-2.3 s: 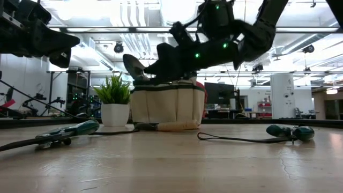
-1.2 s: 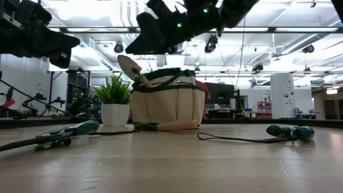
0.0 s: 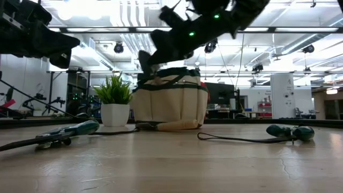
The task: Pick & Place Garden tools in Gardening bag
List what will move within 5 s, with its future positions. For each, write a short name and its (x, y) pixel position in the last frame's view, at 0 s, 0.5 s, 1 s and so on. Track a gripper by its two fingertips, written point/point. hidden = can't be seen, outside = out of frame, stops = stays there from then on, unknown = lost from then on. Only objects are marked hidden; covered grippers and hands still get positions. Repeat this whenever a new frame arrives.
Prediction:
wooden-handled garden trowel: (153, 73) (157, 74) (162, 74) (162, 76) (158, 79) stops
robot's right gripper: (149, 62)/(149, 62) (165, 68)/(166, 68) (164, 66)/(164, 66) (166, 56)/(169, 58) (182, 44)/(183, 48) (233, 79)/(234, 83) (239, 87)/(235, 92) (206, 112)/(203, 113) (206, 147)/(203, 143) (207, 144)/(206, 143) (207, 144)/(207, 144)

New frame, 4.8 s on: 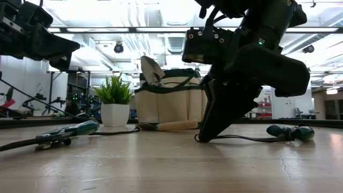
green narrow-bladed garden snips: (291, 133) (285, 132) (279, 129) (274, 122) (269, 114) (263, 103) (244, 93) (230, 83) (231, 72) (234, 53) (216, 56)
robot's right gripper: (207, 144)/(207, 144) (206, 126)/(206, 126) (211, 86)/(211, 86) (221, 58)/(221, 58) (222, 45)/(222, 45) (223, 29)/(223, 29) (226, 18)/(226, 18) (225, 18)/(225, 18) (224, 10)/(224, 10) outside (210, 1)/(210, 1)

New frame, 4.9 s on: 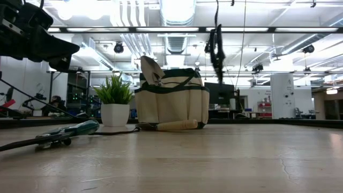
green narrow-bladed garden snips: (217, 55) (210, 60) (198, 59) (202, 65) (203, 70) (204, 78) (202, 86) (201, 90) stops
robot's right gripper: outside (200, 8)/(200, 8) (195, 5)/(195, 5) (195, 10)/(195, 10) (196, 18)/(196, 18) (199, 25)/(199, 25) (201, 37)/(201, 37) (202, 44)/(202, 44) (201, 45)/(204, 45) (199, 37)/(204, 37) (206, 27)/(211, 29)

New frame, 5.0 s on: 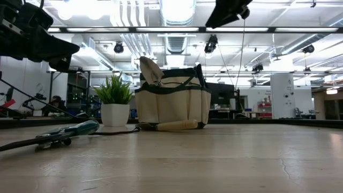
robot's left gripper: (78, 54)/(77, 53) (78, 54)/(77, 53) (78, 54)/(77, 53) (78, 54)/(77, 53) (78, 54)/(77, 53) (78, 54)/(77, 53) (86, 35)/(86, 34) (85, 8)/(85, 8) (108, 36)/(111, 28) (113, 85)/(119, 79) (128, 112)/(136, 110)
robot's right gripper: (206, 27)/(211, 29) (222, 24)/(223, 26) (246, 28)/(246, 28) (263, 39)/(263, 40) (269, 46)/(269, 46) (270, 52)/(270, 52) stops

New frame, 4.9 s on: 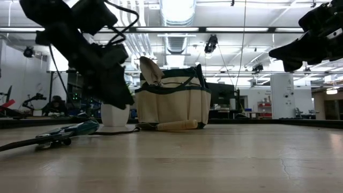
green curved-blade pruning shears: (55, 136) (55, 136) (55, 136) (57, 135) (63, 135) (69, 131) (80, 122) (92, 114) (115, 97) (119, 69) (125, 65)
robot's left gripper: (127, 105)/(135, 101) (137, 127)/(145, 128) (130, 129)/(136, 131) (133, 130)/(133, 130) (131, 115)/(131, 115) (127, 84)/(127, 84) (124, 59)/(124, 59) (122, 41)/(122, 41) (126, 24)/(126, 24) (129, 2)/(129, 2) (128, 4)/(128, 4)

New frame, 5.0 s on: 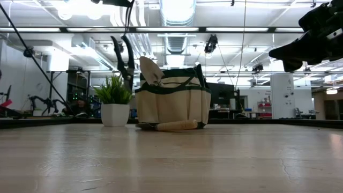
green curved-blade pruning shears: (125, 65) (128, 65) (137, 65) (141, 64) (140, 68) (141, 73) (142, 81) (145, 82) (142, 87) stops
robot's left gripper: (128, 4)/(128, 4) (135, 7)/(135, 7) (142, 9)/(142, 9) (144, 7)/(144, 7) (144, 10)/(144, 10) (146, 16)/(146, 16) (152, 34)/(152, 34) (151, 29)/(151, 29) (149, 43)/(149, 43) (150, 42)/(151, 42) (161, 24)/(162, 21)

